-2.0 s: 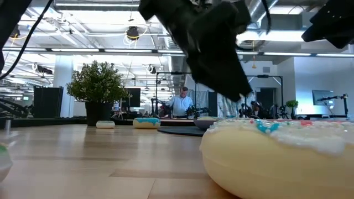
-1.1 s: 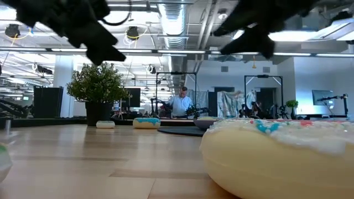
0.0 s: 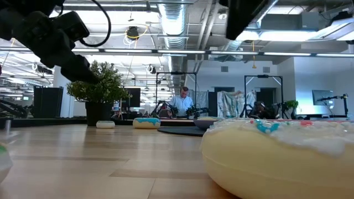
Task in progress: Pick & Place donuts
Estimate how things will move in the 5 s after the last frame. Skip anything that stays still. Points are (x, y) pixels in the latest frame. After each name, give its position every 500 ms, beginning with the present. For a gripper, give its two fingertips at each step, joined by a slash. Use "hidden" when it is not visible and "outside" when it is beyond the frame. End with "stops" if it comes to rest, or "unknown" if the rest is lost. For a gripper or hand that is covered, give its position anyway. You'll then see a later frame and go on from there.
large white sprinkled donut: (290, 161) (290, 161) (289, 160) (288, 159) (289, 156) (212, 74) (179, 39) (216, 67) (236, 92) (239, 114) (236, 114)
robot's left gripper: (99, 82)/(89, 72) (93, 88)/(84, 75) (92, 88)/(83, 75) (92, 88)/(83, 75) (92, 88)/(83, 75) (92, 88)/(83, 76) (92, 88)/(83, 76) (89, 91)/(80, 78) (88, 92)/(79, 81) stops
robot's right gripper: (245, 26)/(233, 44) (256, 96)/(227, 96) (262, 132)/(215, 120) (285, 150)/(220, 136) (269, 171)/(225, 156) (192, 86)/(179, 89) (179, 43)/(179, 50) (224, 82)/(228, 86) (237, 101)/(244, 104) (238, 122)/(246, 124) (235, 119)/(243, 121)

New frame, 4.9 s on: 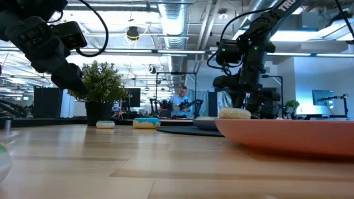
large white sprinkled donut: (235, 114) (238, 116) (246, 118) (247, 118) (247, 118) (246, 115) (244, 111) (247, 114) (245, 118) stops
robot's right gripper: (235, 119)/(243, 121) (239, 120)/(247, 121) (248, 121)/(256, 121) (248, 121)/(256, 121) (246, 122)/(258, 122) (241, 110)/(255, 110) (246, 112)/(259, 110) (247, 115)/(260, 114) (247, 120)/(260, 119) (243, 115)/(255, 115) (246, 85)/(257, 88)

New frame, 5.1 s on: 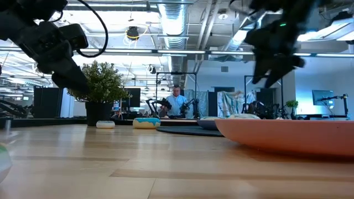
small white donut: (106, 124) (106, 124) (106, 124) (106, 124) (106, 124) (106, 124) (106, 124) (107, 124) (111, 123) (121, 117) (144, 98)
robot's left gripper: (92, 93)/(88, 83) (109, 73)/(104, 64) (118, 82)/(122, 77) (107, 94)/(119, 93) (97, 116)/(111, 118) (96, 116)/(114, 119) (99, 126)/(117, 130) (102, 128)/(117, 131) (104, 130)/(115, 131) (122, 124)/(131, 121) (146, 109)/(154, 102)
robot's right gripper: (255, 84)/(265, 88) (288, 80)/(288, 88) (296, 100)/(290, 103) (285, 82)/(282, 92) (285, 80)/(278, 88) (285, 79)/(278, 88) (284, 78)/(278, 87) (283, 77)/(277, 87) (283, 77)/(277, 87) (273, 88)/(265, 91) (268, 91)/(263, 97)

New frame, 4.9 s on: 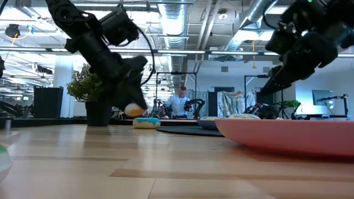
small white donut: (134, 109) (189, 67) (272, 76) (313, 101) (316, 121) hidden hidden hidden hidden hidden hidden
robot's left gripper: (138, 116)/(147, 110) (192, 63)/(199, 52) (278, 61)/(293, 52) (347, 114)/outside (328, 123)/outside (316, 121)/(349, 122) (287, 65)/(293, 63) (217, 92)/(217, 92) (131, 69)/(131, 69) (107, 73)/(107, 73) (109, 74)/(109, 74)
robot's right gripper: (266, 90)/(260, 95) (274, 84)/(270, 93) (274, 81)/(271, 92) (275, 82)/(271, 92) (275, 82)/(271, 93) (275, 82)/(271, 93) (275, 83)/(271, 93) (275, 83)/(272, 93) (266, 62)/(263, 75) (264, 55)/(261, 69) (229, 52)/(233, 60)

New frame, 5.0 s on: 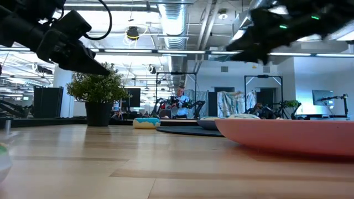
blue frosted donut: (147, 123) (147, 123) (147, 123) (147, 123) (147, 123) (147, 123) (147, 122) (169, 104) (219, 96) (236, 100) (236, 107)
robot's right gripper: (224, 51)/(228, 59) (163, 70)/(172, 73) (150, 99)/(163, 100) (149, 114)/(162, 113) (135, 110)/(147, 109) (138, 121)/(148, 119) (140, 121)/(145, 120) (160, 96)/(164, 95) (221, 94)/(225, 94) (230, 100)/(234, 100) (230, 107)/(234, 107)

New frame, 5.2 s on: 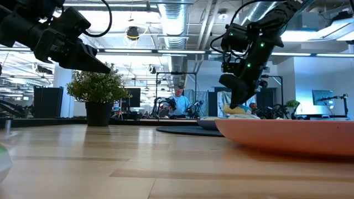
robot's left gripper: (110, 71)/(110, 71) (110, 71)/(110, 71) (110, 72)/(110, 72) (110, 72)/(110, 72) (111, 68)/(111, 68) (116, 62)/(114, 56) (125, 48)/(128, 38) (97, 71)/(101, 67) (50, 81)/(55, 75) (2, 104)/(11, 108) outside
robot's right gripper: (232, 108)/(235, 107) (231, 118)/(235, 117) (228, 109)/(231, 109) (229, 109)/(236, 108) (232, 91)/(240, 91) (270, 73)/(273, 84) (295, 78)/(295, 91) (299, 87)/(295, 94) (297, 97)/(291, 98) stops

